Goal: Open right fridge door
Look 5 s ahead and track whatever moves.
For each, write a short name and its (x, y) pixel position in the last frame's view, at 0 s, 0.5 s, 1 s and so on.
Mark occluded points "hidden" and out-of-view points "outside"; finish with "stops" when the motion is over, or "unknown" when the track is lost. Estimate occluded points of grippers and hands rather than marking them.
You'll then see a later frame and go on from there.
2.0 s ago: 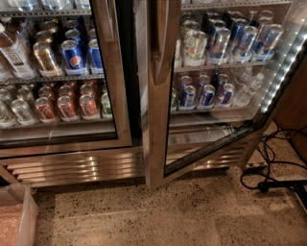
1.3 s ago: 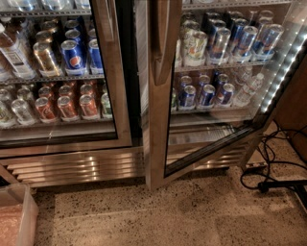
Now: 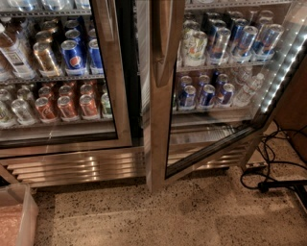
glass fridge door with steel frame: (213, 78) (213, 78) (213, 78) (213, 78) (213, 78) (213, 78) (214, 79) (214, 79) (215, 80) (216, 80) (218, 81)

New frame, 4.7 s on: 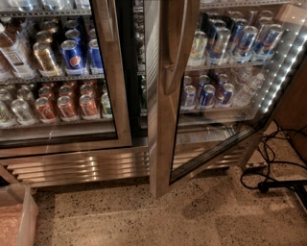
glass fridge door with steel frame: (217, 81) (219, 82) (220, 83) (222, 84) (224, 85) (225, 86) (227, 87) (228, 88) (231, 89) (236, 93) (251, 120)

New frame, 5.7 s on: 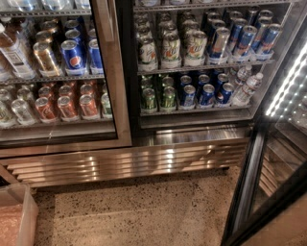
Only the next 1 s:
glass fridge door with steel frame: (278, 171) (287, 137) (291, 123)

